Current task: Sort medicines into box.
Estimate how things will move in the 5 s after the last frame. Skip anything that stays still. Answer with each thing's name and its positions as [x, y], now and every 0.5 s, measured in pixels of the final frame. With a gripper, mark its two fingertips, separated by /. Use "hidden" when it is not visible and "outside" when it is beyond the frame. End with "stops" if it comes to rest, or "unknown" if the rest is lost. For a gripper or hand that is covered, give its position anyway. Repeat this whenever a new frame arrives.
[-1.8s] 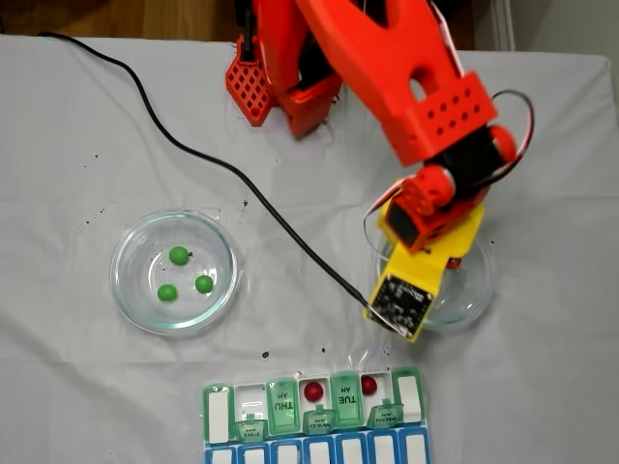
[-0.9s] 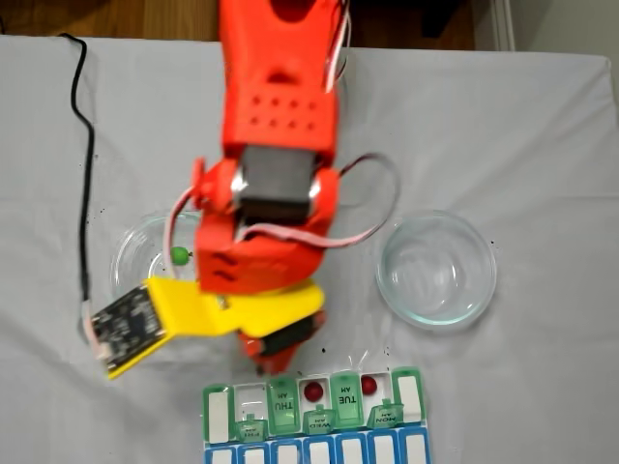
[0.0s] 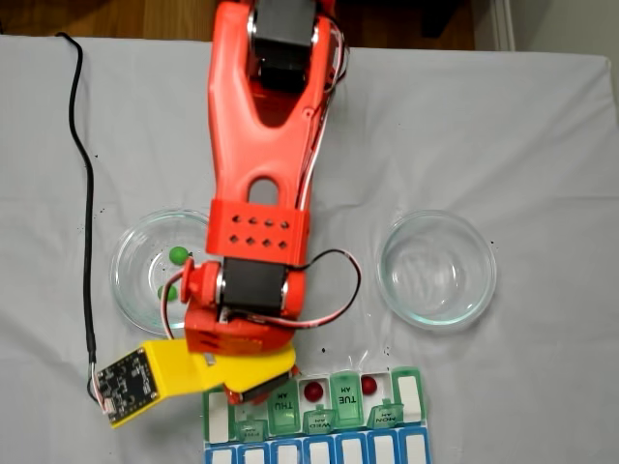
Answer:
gripper: [243, 380]/[248, 392] [249, 405]/[253, 417] [250, 396]/[263, 426] [224, 355]/[224, 355] [188, 286]/[188, 286] [188, 265]/[188, 265] [185, 263]/[202, 281] [179, 272]/[198, 293] [191, 270]/[212, 292] [195, 269]/[215, 290] [198, 271]/[218, 292]

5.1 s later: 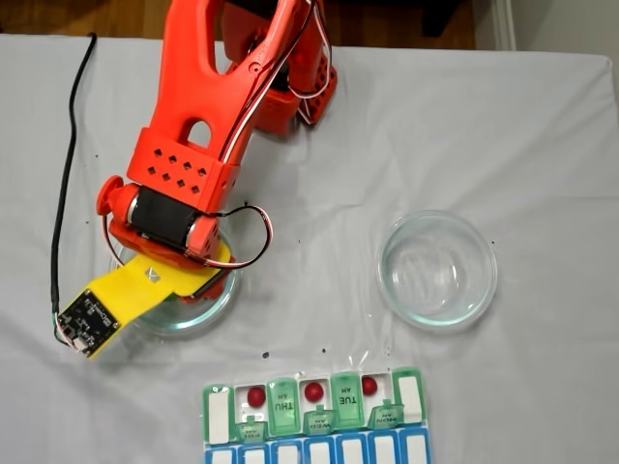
gripper: [199, 271]/[219, 293] [201, 267]/[222, 289] [209, 262]/[231, 285] [207, 272]/[229, 294] [209, 268]/[229, 288] [211, 263]/[232, 284] [215, 255]/[233, 273] [216, 251]/[235, 269] [218, 255]/[230, 266] [217, 256]/[225, 263] [201, 290]/[209, 298]

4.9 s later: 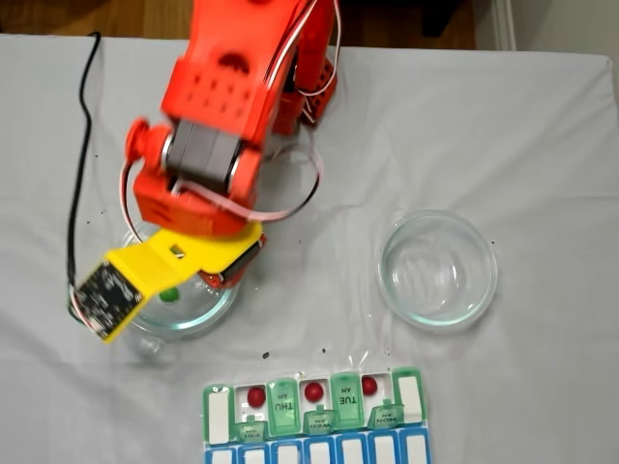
green pill: hidden [280, 337] [362, 351] [375, 363] [376, 373] [376, 391] [375, 397] stops
gripper: [209, 275]/[217, 283] [304, 346]/[312, 355] [371, 355]/[379, 364] [376, 359]/[383, 368] [380, 377]/[388, 385] [376, 388]/[384, 396] [374, 400]/[383, 407] [368, 387]/[392, 408] [347, 371]/[353, 377] [238, 284]/[238, 284] [182, 251]/[182, 251]

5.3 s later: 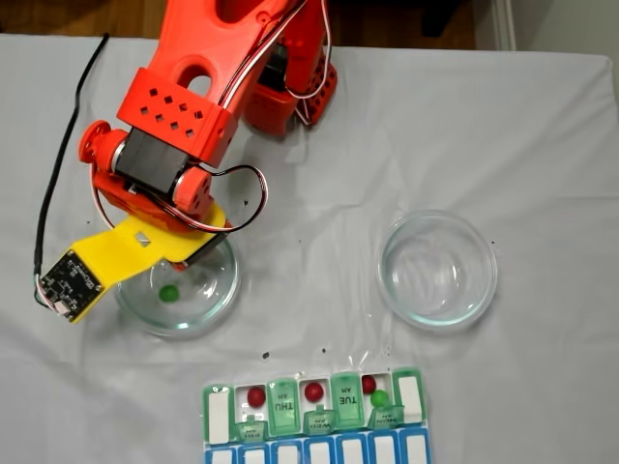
gripper: [189, 242]/[194, 248] [183, 253]/[200, 275] [185, 254]/[206, 278] [180, 251]/[199, 271] [183, 247]/[201, 265] [179, 243]/[199, 261] [164, 253]/[185, 272] [160, 249]/[184, 266] [154, 251]/[178, 268] [160, 241]/[188, 261] [156, 241]/[184, 262]

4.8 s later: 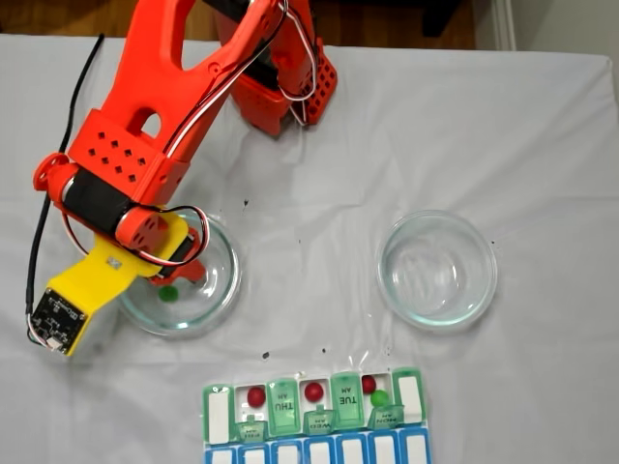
green pill: hidden hidden [207, 250] hidden hidden hidden hidden [280, 355] hidden hidden hidden
gripper: [159, 243]/[186, 264] [158, 241]/[185, 261] [164, 235]/[193, 259] [191, 223]/[216, 244] [205, 213]/[214, 220] [187, 232]/[196, 240] [212, 309]/[220, 319] [315, 371]/[322, 382] [322, 399]/[328, 411] [309, 368]/[316, 379] [309, 402]/[316, 413]

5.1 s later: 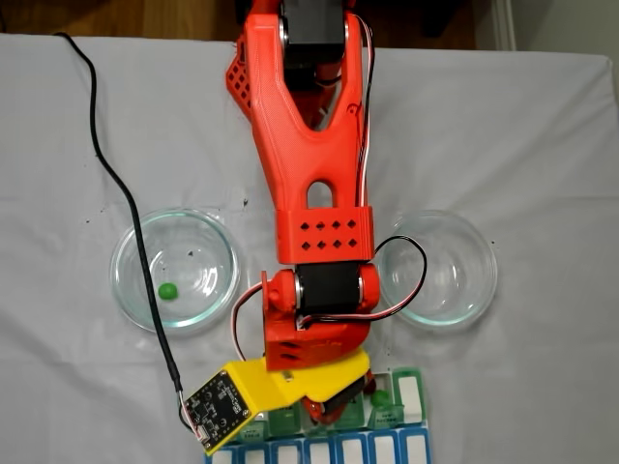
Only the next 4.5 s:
gripper: [309, 403]/[316, 414] [302, 394]/[320, 420] [238, 342]/[238, 342] [161, 273]/[161, 273] [155, 264]/[169, 276] [160, 276]/[181, 292] [168, 278]/[187, 294] [166, 282]/[184, 298] [161, 291]/[177, 306] [155, 299]/[174, 315]

